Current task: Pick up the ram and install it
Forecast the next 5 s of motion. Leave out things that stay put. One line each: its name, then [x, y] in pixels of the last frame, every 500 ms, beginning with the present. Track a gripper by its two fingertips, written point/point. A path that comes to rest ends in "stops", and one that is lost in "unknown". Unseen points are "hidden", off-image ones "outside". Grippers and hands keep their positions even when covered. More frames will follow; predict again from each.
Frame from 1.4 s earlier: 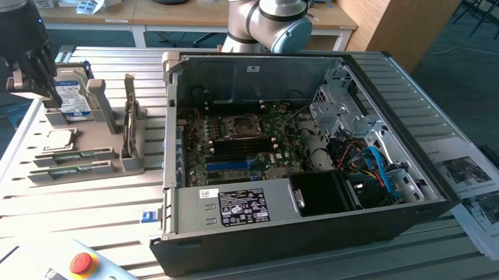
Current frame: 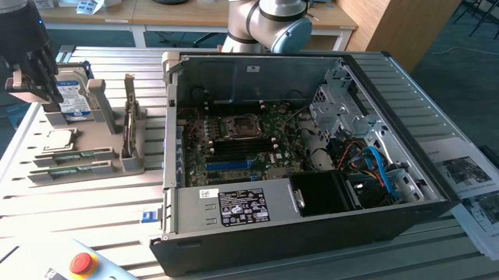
gripper: [56, 104]/[55, 109] [57, 103]/[54, 111] [57, 104]/[55, 112] [58, 105]/[56, 113] [59, 106]/[56, 114] [59, 108]/[57, 116] [60, 109]/[58, 117] [61, 110]/[59, 118] [62, 112]/[60, 119] [63, 113]/[61, 121] [64, 116]/[62, 123]

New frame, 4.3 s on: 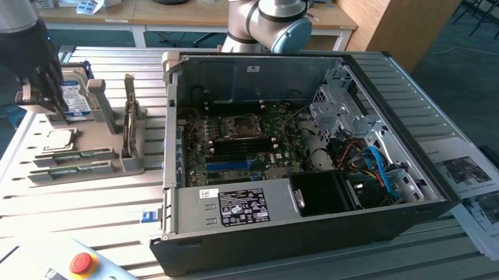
gripper: [62, 113]/[60, 120] [64, 115]/[62, 123] [65, 117]/[63, 125] [66, 118]/[64, 126] [66, 118]/[64, 126] [65, 120]/[63, 128] [64, 122]/[62, 130] [64, 124]/[61, 132] [63, 127]/[60, 135] [62, 130]/[59, 138] [61, 132]/[58, 141]

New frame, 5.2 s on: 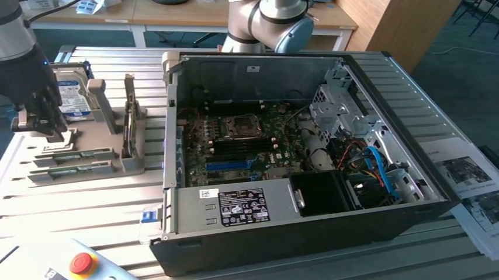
gripper: [60, 133]/[58, 142] [60, 134]/[58, 143] [60, 135]/[58, 143] [61, 137]/[58, 145] [61, 139]/[59, 148] [62, 141]/[59, 149] [63, 145]/[60, 154] [63, 147]/[61, 155] [64, 148]/[62, 157] stops

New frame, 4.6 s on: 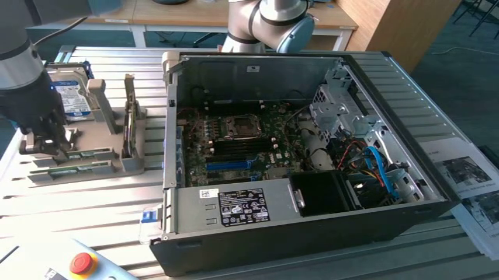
gripper: [65, 150]/[63, 159] [66, 151]/[64, 160] [67, 153]/[65, 161] [68, 154]/[65, 163] [68, 155]/[66, 164] [69, 156]/[67, 164] [69, 156]/[67, 165] [69, 156]/[67, 165] [73, 156]/[70, 165] [75, 156]/[73, 165] [78, 156]/[76, 165]

